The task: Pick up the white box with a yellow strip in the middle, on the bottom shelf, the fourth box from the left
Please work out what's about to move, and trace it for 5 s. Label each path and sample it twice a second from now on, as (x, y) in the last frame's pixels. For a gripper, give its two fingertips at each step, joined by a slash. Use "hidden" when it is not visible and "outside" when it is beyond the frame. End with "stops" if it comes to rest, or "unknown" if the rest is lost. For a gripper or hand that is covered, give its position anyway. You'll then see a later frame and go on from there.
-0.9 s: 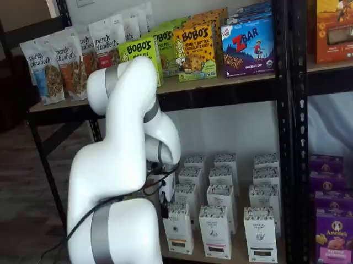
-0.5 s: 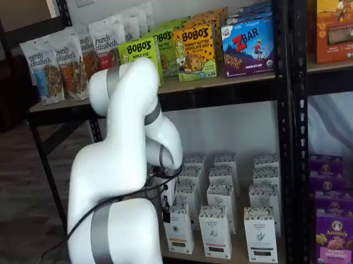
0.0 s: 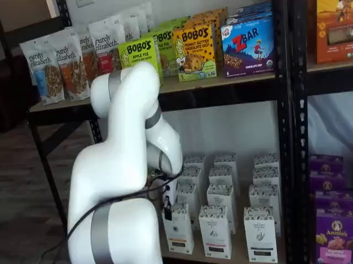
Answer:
gripper: (169, 214)/(174, 197) (171, 212)/(176, 196) (175, 212)/(180, 196) (176, 214)/(181, 199) (179, 215)/(183, 200) (179, 216)/(184, 201) (177, 218)/(182, 203) (176, 218)/(181, 204) (177, 218)/(180, 206) (176, 218)/(180, 207) (176, 218)/(179, 209)

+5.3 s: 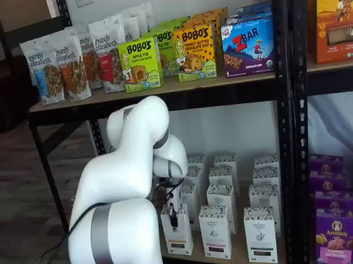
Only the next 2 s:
white box with yellow strip: (177, 230) (174, 232) (171, 236) (168, 241) (167, 243)
gripper: (175, 218)/(178, 209) (172, 221)/(176, 212) (169, 226)/(173, 216) (166, 231)/(170, 220) (162, 236)/(166, 224)

